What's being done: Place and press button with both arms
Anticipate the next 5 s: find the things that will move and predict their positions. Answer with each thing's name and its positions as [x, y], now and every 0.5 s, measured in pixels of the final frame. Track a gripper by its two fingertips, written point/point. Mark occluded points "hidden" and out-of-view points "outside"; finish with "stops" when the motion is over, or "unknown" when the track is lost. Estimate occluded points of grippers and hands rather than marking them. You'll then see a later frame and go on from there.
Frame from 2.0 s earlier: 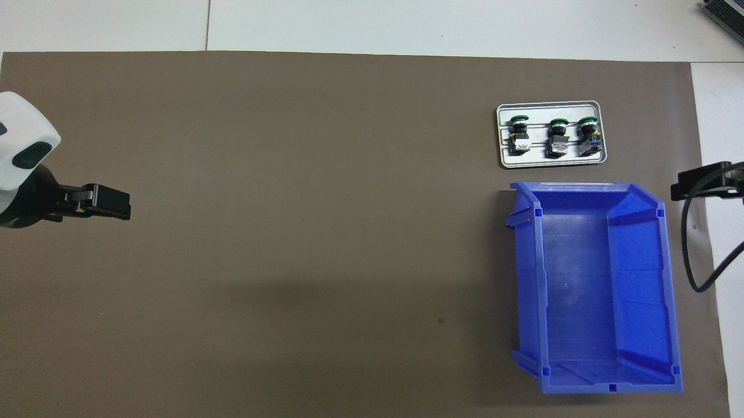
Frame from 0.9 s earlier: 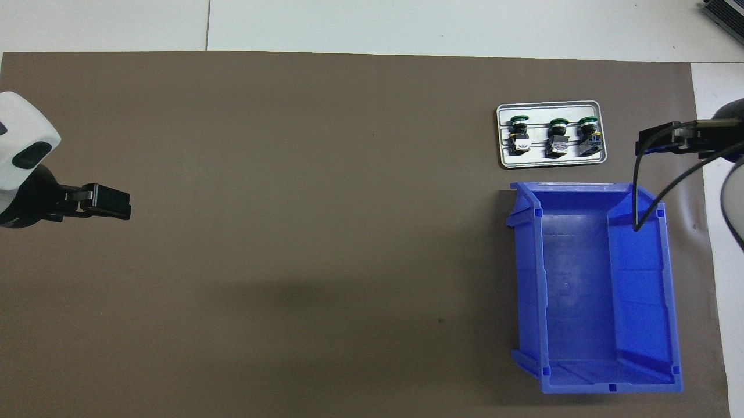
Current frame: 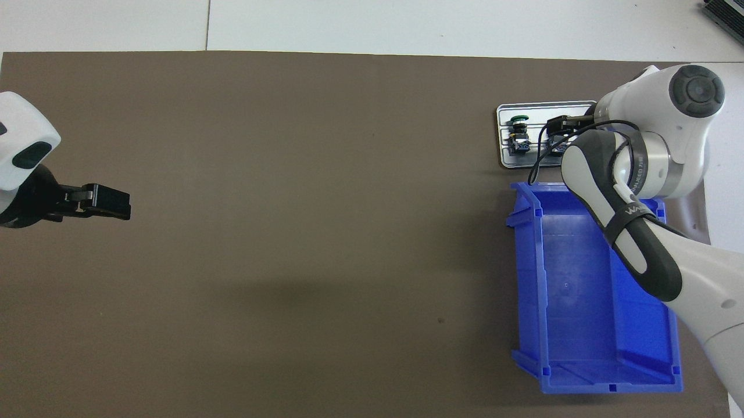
green push button: [558, 137] [558, 137] [559, 135] [560, 124] [557, 102] hidden hidden hidden [337, 216] stops
robot's right gripper: [595, 132]/[553, 131] [575, 137]/[536, 134] [567, 142]/[544, 141] [569, 126]/[552, 120] [547, 113]/[537, 95] [446, 146]/[442, 125] [362, 208]/[361, 188] [334, 218]/[335, 199] [334, 228]/[333, 210] [332, 236]/[325, 196] [414, 195]/[398, 147]

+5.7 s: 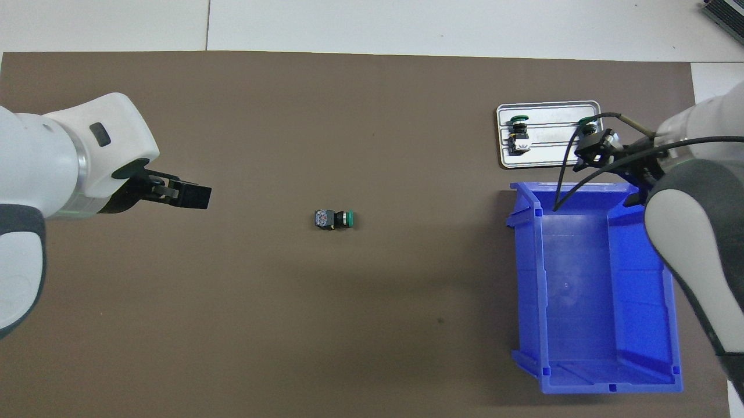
robot's left gripper: [204, 192]/[145, 177] [291, 205]/[253, 169] [333, 221]/[317, 180] [354, 234]/[349, 199] [358, 235]/[354, 204] [352, 232]/[347, 200] [351, 233]/[347, 200] [350, 237]/[345, 204] [350, 239]/[346, 207] [351, 234]/[348, 213] [349, 230]/[347, 213]
robot's right gripper: [625, 200]/[579, 168] [701, 177]/[644, 156] [741, 194]/[674, 181] [733, 210]/[667, 197] stops

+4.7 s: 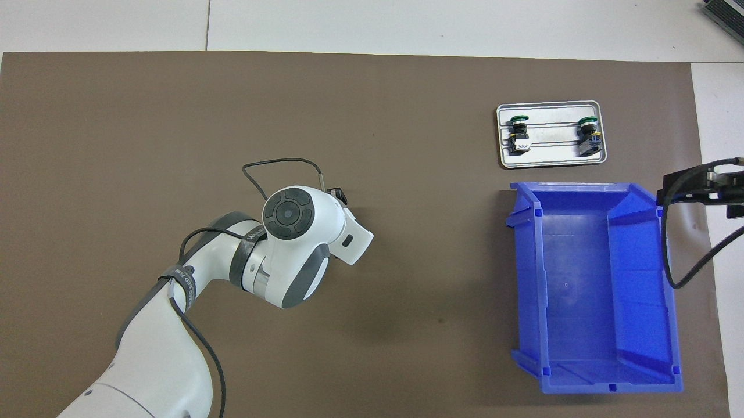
green push button: hidden hidden hidden [318, 177] [313, 186] [305, 194] [287, 205] [289, 221] [291, 233] [298, 232] [304, 232]
robot's left gripper: [351, 232]/[349, 215] [346, 223]/[344, 206] [332, 196]/[326, 180] [328, 176]/[321, 160] [325, 185]/[319, 169] [319, 198]/[312, 182] [297, 207]/[289, 190] [297, 232]/[290, 214] [301, 237]/[294, 220] [308, 235]/[301, 218] [314, 236]/[308, 220]

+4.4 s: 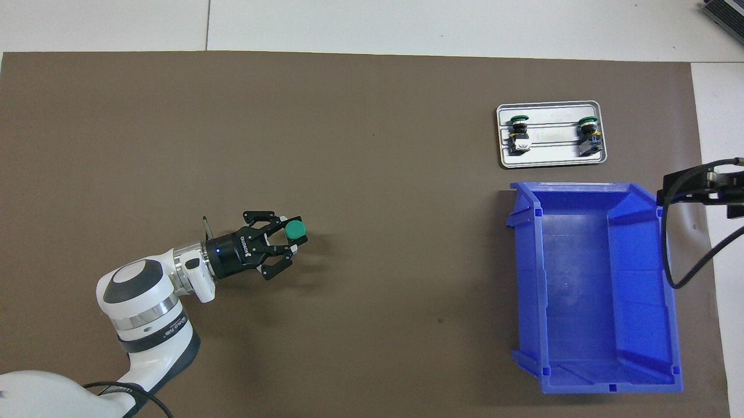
robot's left gripper: [306, 235]/[300, 218] [314, 235]/[308, 219] [315, 237]/[309, 220] [315, 237]/[309, 220] [315, 242]/[307, 219] [313, 240]/[304, 214] [311, 224]/[301, 198] [309, 191]/[296, 167] [310, 175]/[295, 151] [297, 177]/[282, 151] [274, 187]/[261, 158]

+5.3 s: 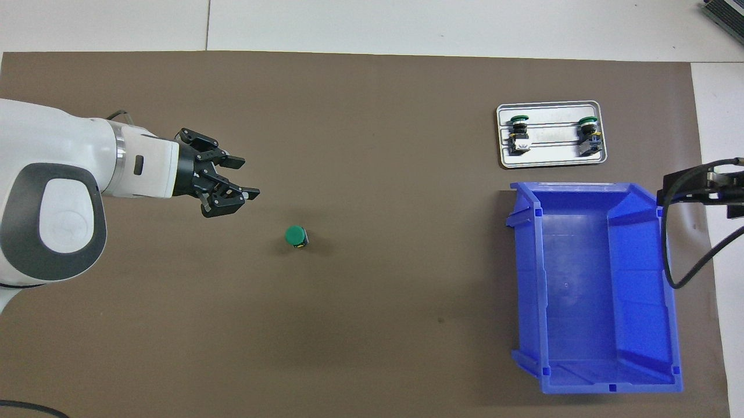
robot's left gripper: [254, 191]/[241, 162] [229, 209]/[211, 183] [178, 221]/[150, 200] [153, 226]/[110, 211] [136, 240]/[77, 235] [131, 245]/[72, 240] [142, 236]/[89, 230] [178, 232]/[177, 232] [249, 215]/[248, 215] [273, 216]/[272, 216] [288, 231]/[288, 231]

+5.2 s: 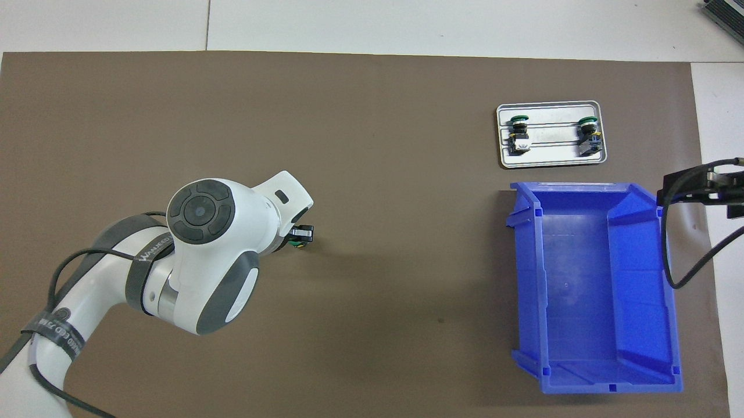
robot's left gripper: [290, 233]/[289, 233] [293, 238]/[293, 238] [296, 241]/[296, 241] [297, 241]/[297, 241] [292, 232]/[291, 232] [232, 206]/[232, 206] [126, 208]/[125, 208] [96, 217]/[78, 216] [108, 206]/[44, 205] [111, 203]/[46, 202] [104, 202]/[39, 202]
robot's right gripper: [728, 211]/[662, 199] [728, 211]/[662, 199] [728, 211]/[662, 199] [728, 211]/[662, 199] [728, 211]/[662, 199] [728, 211]/[662, 199] [728, 211]/[662, 199] [728, 211]/[662, 199] [728, 211]/[662, 199] [722, 206]/[657, 195] [568, 189]/[512, 183]

